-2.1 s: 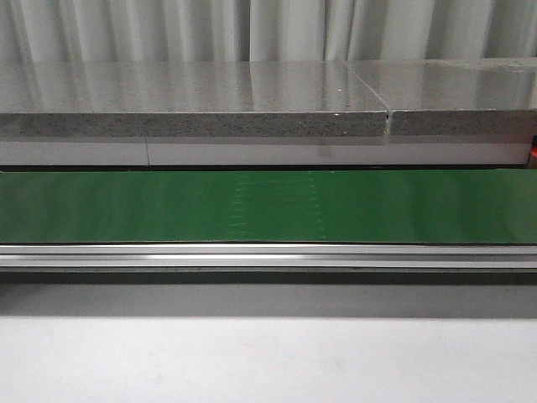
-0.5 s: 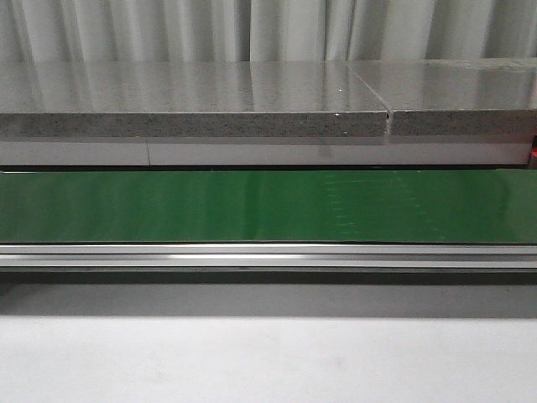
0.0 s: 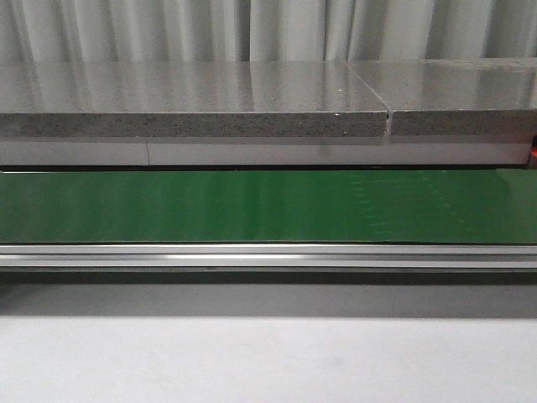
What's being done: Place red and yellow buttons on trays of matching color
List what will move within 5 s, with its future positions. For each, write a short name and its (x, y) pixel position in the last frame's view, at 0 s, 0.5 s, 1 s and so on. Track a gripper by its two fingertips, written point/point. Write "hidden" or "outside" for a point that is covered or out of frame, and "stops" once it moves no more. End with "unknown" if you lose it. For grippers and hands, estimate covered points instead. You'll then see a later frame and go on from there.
red mushroom push button: hidden hidden hidden hidden hidden (1, 201) (9, 177) (26, 174) (55, 173) (83, 173) (114, 172)

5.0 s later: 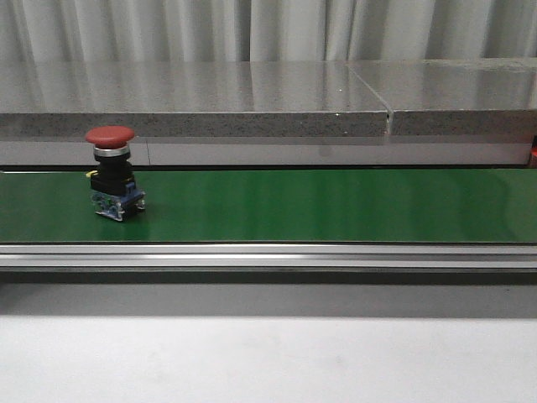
red mushroom push button: (114, 172) (148, 172) (180, 172) (212, 172) (244, 172) (276, 172) (310, 172) (342, 172) (376, 172) (409, 172) (442, 172)
yellow mushroom push button: hidden hidden hidden hidden hidden hidden hidden (4, 187) (12, 174) (35, 169) (61, 168)

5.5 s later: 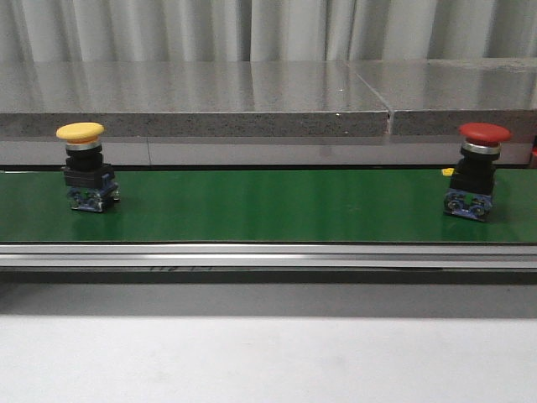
red mushroom push button: (475, 171) (496, 181) (518, 190) (535, 198) hidden hidden hidden hidden hidden hidden hidden
yellow mushroom push button: (87, 167) (117, 167) (147, 166) (177, 166) (208, 166) (239, 166) (269, 166) (299, 166) (328, 166) (360, 166) (391, 165)

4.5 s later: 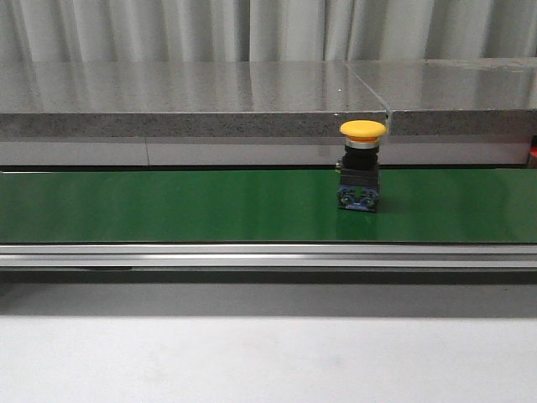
yellow mushroom push button: (360, 166) (391, 165) (425, 165) (457, 165) (490, 165) (520, 168) hidden hidden hidden hidden hidden
robot's right gripper: outside outside outside (512, 153)/outside (480, 155)/(531, 150) (496, 162)/(523, 160) outside outside outside outside outside

